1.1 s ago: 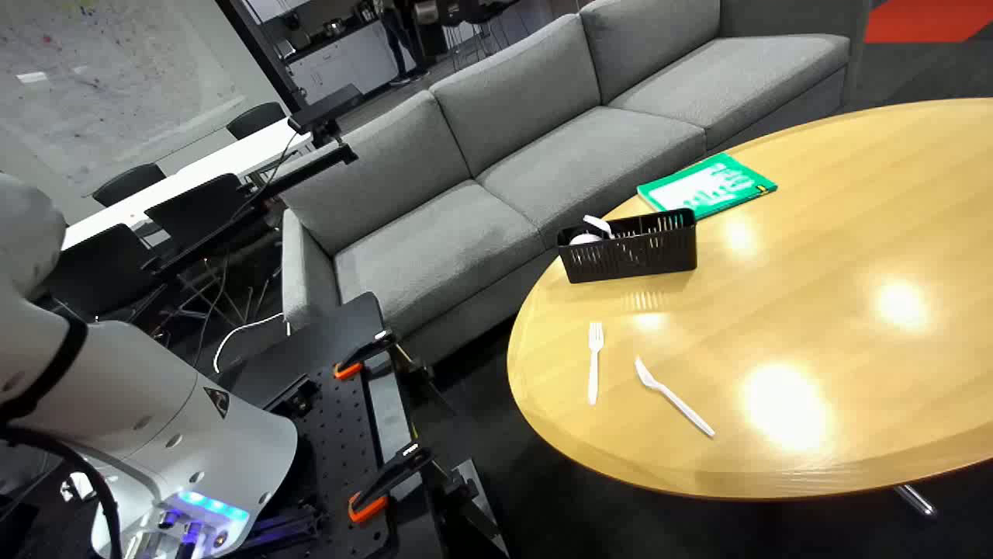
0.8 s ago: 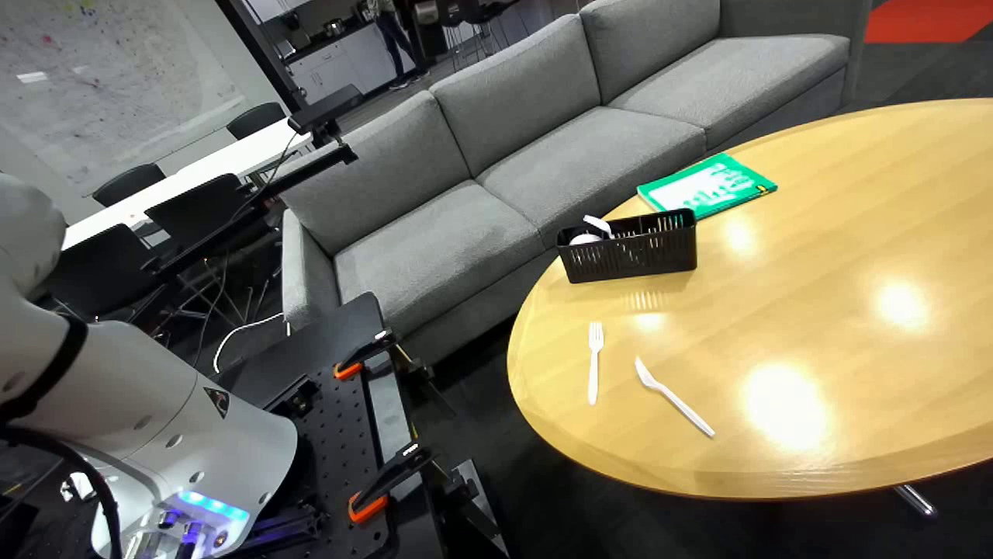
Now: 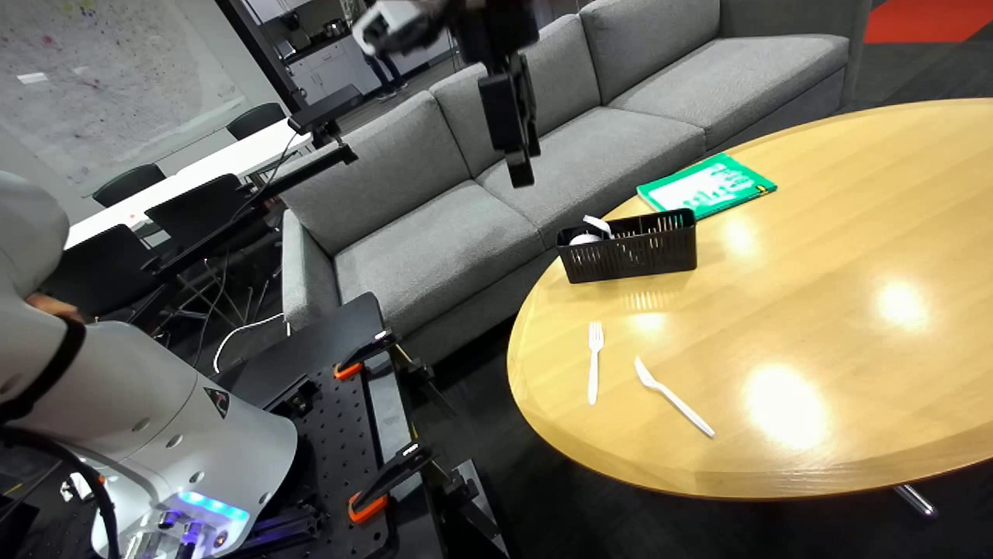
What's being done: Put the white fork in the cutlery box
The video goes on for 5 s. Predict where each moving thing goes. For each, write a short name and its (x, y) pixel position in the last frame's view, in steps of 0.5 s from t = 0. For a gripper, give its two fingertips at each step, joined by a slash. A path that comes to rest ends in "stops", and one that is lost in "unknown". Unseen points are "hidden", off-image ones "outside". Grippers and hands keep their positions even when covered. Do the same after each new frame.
white plastic fork: (673, 398) (673, 398) (673, 398) (673, 398) (673, 398) (674, 398) (675, 398) (693, 343) (709, 213) (690, 168) hidden
gripper: (527, 181)/(532, 154) (561, 302)/(586, 260) (560, 339)/(594, 301) (595, 362)/(635, 323) (621, 391)/(663, 357) (642, 403)/(671, 382) (664, 389)/(668, 386) (684, 341)/(687, 339) (704, 198)/(707, 195) (669, 155)/(671, 152) (642, 165)/(644, 162)

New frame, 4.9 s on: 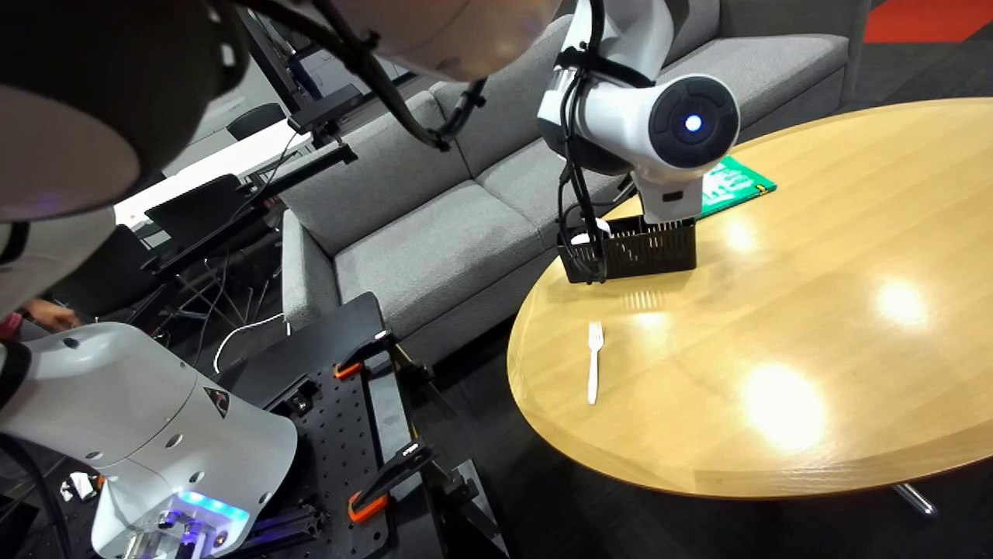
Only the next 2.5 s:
gripper: (645, 167)/(647, 164) (626, 161)/(629, 158) (633, 172)/(635, 170) (640, 190)/(643, 187) (637, 210)/(655, 192) (630, 210)/(661, 170)

